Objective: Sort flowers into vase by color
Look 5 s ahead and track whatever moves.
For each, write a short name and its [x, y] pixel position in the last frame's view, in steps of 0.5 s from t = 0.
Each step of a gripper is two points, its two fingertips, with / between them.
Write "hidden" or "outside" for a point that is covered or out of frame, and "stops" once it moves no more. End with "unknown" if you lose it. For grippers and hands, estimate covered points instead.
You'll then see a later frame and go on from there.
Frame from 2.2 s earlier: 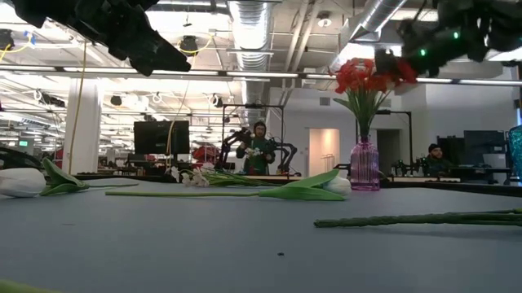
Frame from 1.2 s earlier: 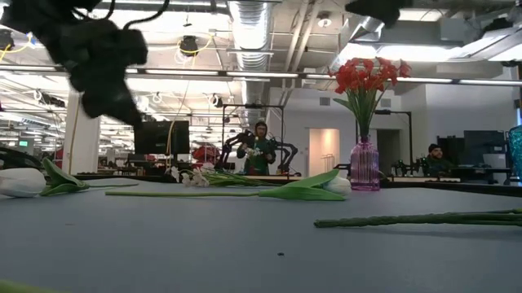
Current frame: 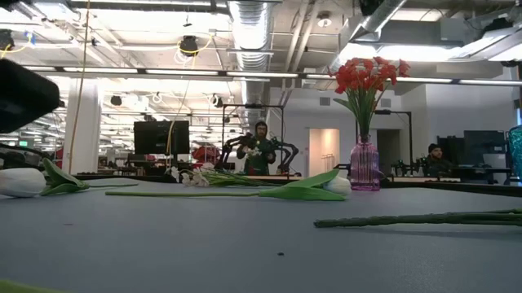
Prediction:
red tulip: [15, 287] [32, 208] [50, 128] [64, 101] [85, 106] [110, 108] [110, 108] [112, 108] [111, 113] [103, 114] [90, 55]
robot's left gripper: outside outside outside [78, 106]/[78, 106] [165, 116]/[165, 116] [175, 118]/[175, 118] [174, 118]/[174, 118] [174, 118]/[174, 118] [175, 118]/[175, 118] [190, 105]/[187, 97] [197, 49]/[196, 40]
robot's right gripper: outside outside outside outside outside/[296, 2] [265, 93]/[262, 79] [254, 119]/[253, 103] [265, 126]/[263, 119] [266, 126]/[266, 124] [275, 140]/[274, 139] [291, 83]/[290, 83]

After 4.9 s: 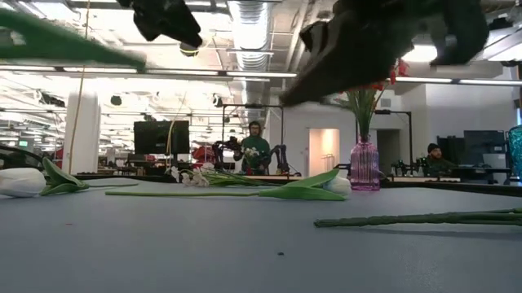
red tulip: [90, 55] hidden hidden hidden hidden hidden hidden [316, 8] [284, 28] [286, 36] [320, 36]
robot's left gripper: [201, 46]/[200, 38] [215, 24]/[212, 11] outside outside outside outside outside outside [280, 1]/[280, 1] [283, 38]/[283, 38] [333, 50]/[333, 50]
robot's right gripper: [286, 108]/[285, 108] outside outside outside outside outside outside outside [282, 27]/[286, 31] [333, 81]/[335, 82] [381, 76]/[380, 84]

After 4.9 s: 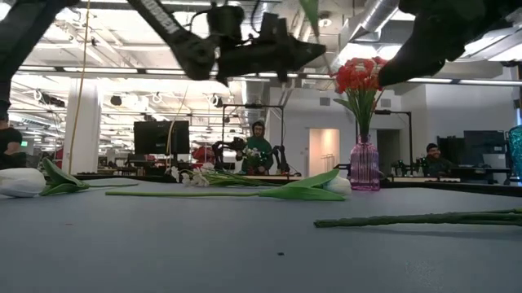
red tulip: [316, 34] [338, 42] [332, 54] [334, 51] [335, 55] [330, 60] [326, 66] [324, 67] [323, 67] [321, 69] [319, 70]
red flower bunch: [366, 98] [366, 98] [366, 98] [366, 98] [366, 98] [366, 98] [365, 98] [364, 98] [362, 98] [359, 98] [355, 98]
robot's left gripper: [325, 48]/[325, 48] [347, 57]/[347, 57] [341, 66]/[341, 66] [343, 64]/[343, 64] [343, 67]/[343, 67] [343, 74]/[343, 74] [335, 75]/[335, 75] [332, 74]/[332, 74] stops
robot's right gripper: [379, 78]/[379, 86] [381, 82]/[379, 89] [383, 86]/[381, 90] [382, 108]/[385, 106] [381, 116]/[387, 112] [383, 133]/[390, 129] [374, 130]/[380, 128] [367, 136]/[373, 136] [361, 143]/[366, 142] [356, 140]/[362, 139] [354, 146]/[359, 146]

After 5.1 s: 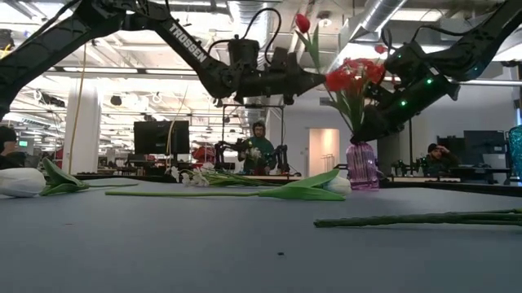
red tulip: [319, 71] [317, 70] [315, 69] [315, 67] [318, 65] [320, 62] [325, 60] [328, 57] [324, 53] stops
robot's left gripper: [327, 77]/[327, 77] [327, 74]/[327, 74] [320, 70]/[320, 70] [328, 70]/[328, 70] [328, 72]/[328, 72] [328, 70]/[328, 70] [336, 73]/[336, 73] [334, 72]/[334, 72] [332, 68]/[332, 68] stops

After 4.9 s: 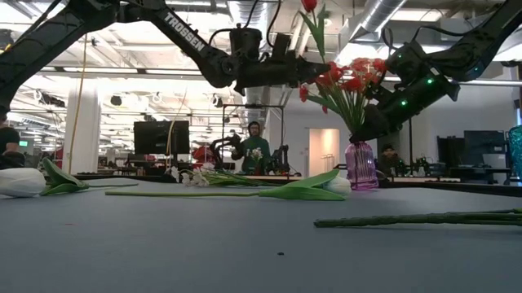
red tulip: [322, 53] [328, 58] [329, 67] [333, 70] [335, 85] [340, 90] [346, 95] [351, 99] [357, 100] [364, 100] [372, 100]
pink glass vase: [361, 164] [361, 164] [361, 164] [361, 164] [361, 164] [361, 164] [361, 164] [360, 164] [362, 165] [369, 166] [378, 166]
red flower bunch: [351, 98] [351, 98] [351, 98] [351, 98] [351, 98] [351, 98] [351, 98] [351, 98] [354, 99] [361, 99] [369, 99]
robot's left gripper: [331, 66]/[331, 66] [336, 70]/[336, 70] [337, 78]/[337, 78] [339, 81]/[339, 81] [346, 94]/[346, 94] [357, 117]/[357, 117] [358, 119]/[359, 119] [341, 109]/[344, 97] [285, 99]/[285, 90] [251, 59]/[249, 52] [227, 69]/[227, 63]
robot's right gripper: [353, 146]/[357, 146] [353, 146]/[357, 146] [351, 144]/[355, 144] [349, 141]/[353, 142] [349, 141]/[353, 142] [348, 140]/[352, 141] [348, 140]/[352, 140] [348, 140]/[353, 140] [350, 143]/[355, 143] [355, 148]/[363, 147] [368, 144]/[376, 145]

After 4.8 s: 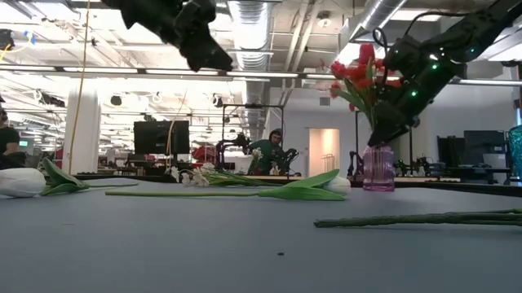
red flower bunch: [369, 99] [369, 99] [371, 98] [373, 98] [375, 98] [376, 98] [376, 98] [376, 98] [378, 97] stops
robot's right gripper: [366, 146]/[374, 146] [368, 145]/[376, 145] [375, 129]/[384, 131] [388, 115]/[396, 117] [395, 134]/[403, 136] [401, 146]/[408, 148] [400, 118]/[408, 120] [407, 85]/[414, 89] [414, 55]/[412, 65] outside/[407, 10] outside

